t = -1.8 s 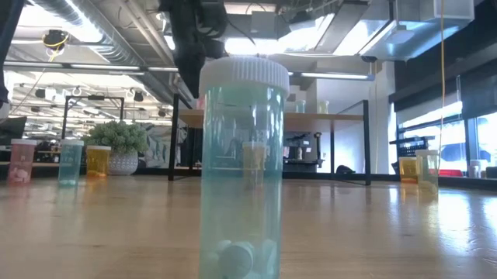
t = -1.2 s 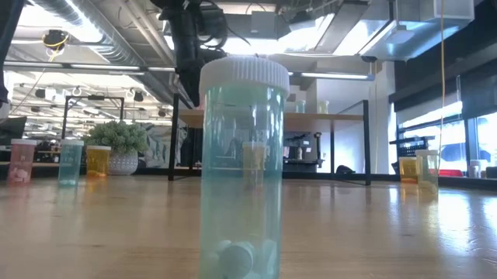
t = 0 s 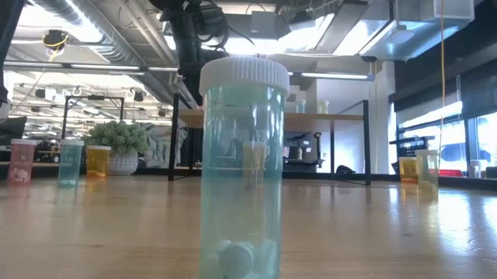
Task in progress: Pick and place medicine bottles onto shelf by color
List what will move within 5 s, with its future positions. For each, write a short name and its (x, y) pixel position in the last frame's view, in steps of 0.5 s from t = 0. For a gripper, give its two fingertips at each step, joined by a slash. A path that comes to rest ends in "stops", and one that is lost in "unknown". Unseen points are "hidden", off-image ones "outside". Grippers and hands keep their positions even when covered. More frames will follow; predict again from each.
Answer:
robot's left gripper: (202, 105)/(202, 105) (202, 105)/(202, 105) (206, 97)/(206, 97) (209, 61)/(209, 61) (188, 31)/(188, 31) outside outside outside outside stops

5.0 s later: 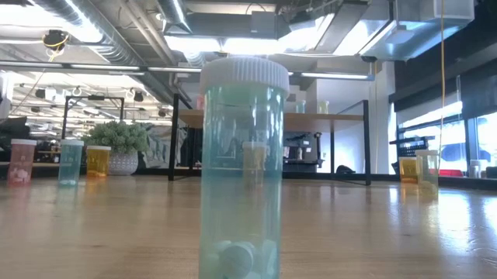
robot's right gripper: outside outside (275, 19)/(263, 39) (267, 76)/(253, 91) (260, 113)/(248, 121) (262, 116)/(250, 123) (261, 116)/(251, 123) (261, 116)/(251, 123) (255, 116)/(246, 122) (252, 110)/(245, 121) (249, 108)/(242, 124)

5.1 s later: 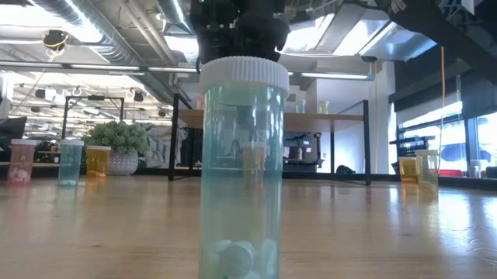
orange pill bottle: (254, 163) (254, 163) (254, 163) (254, 163) (254, 163) (254, 163) (254, 163) (254, 163) (254, 163) (253, 160) (254, 132)
robot's right gripper: (249, 108)/(243, 124) (259, 106)/(248, 123) (254, 118)/(245, 129) (252, 122)/(244, 131) (274, 126)/(263, 142) (266, 134)/(257, 142) (261, 139)/(251, 147) (271, 163)/(259, 168) (264, 162)/(255, 165) (258, 163)/(252, 165) (259, 134)/(255, 138)

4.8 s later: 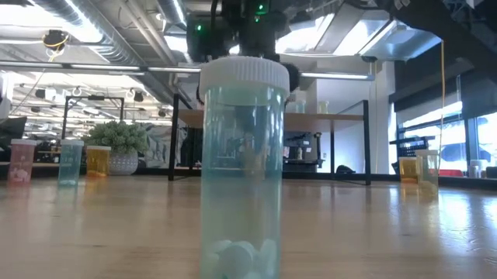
orange pill bottle: (253, 156) (256, 97) (257, 50) (252, 50) (254, 64) (249, 84) (247, 95) (247, 99) stops
robot's right gripper: (261, 152)/(255, 155) (258, 95)/(258, 104) (241, 30)/(247, 42) (242, 43)/(250, 48) (242, 60)/(250, 64) (234, 82)/(242, 83) (239, 89)/(247, 90) (236, 96)/(245, 96) (238, 97)/(247, 98) stops

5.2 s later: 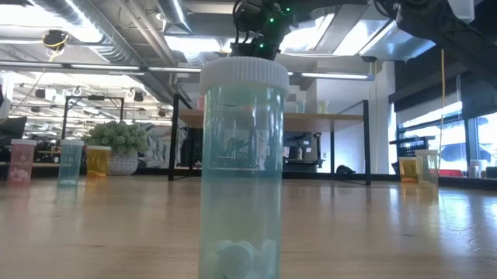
robot's right gripper: (240, 99)/(249, 99) (242, 94)/(251, 95) (241, 96)/(251, 98) (240, 96)/(250, 98) (240, 96)/(250, 98) (240, 96)/(250, 98) (239, 96)/(250, 98) (239, 96)/(249, 98) (240, 96)/(250, 98) (235, 94)/(250, 97) (231, 83)/(246, 87)

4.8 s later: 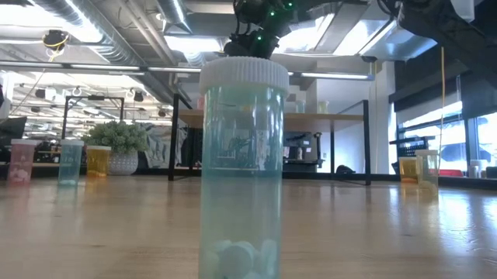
robot's right gripper: (232, 89)/(247, 92) (231, 64)/(245, 70) (246, 29)/(258, 39) (252, 39)/(258, 51) (233, 73)/(237, 77) (237, 85)/(241, 87) (243, 92)/(248, 94) (242, 96)/(247, 97) (244, 103)/(249, 103) (243, 102)/(249, 102) (241, 81)/(246, 83)

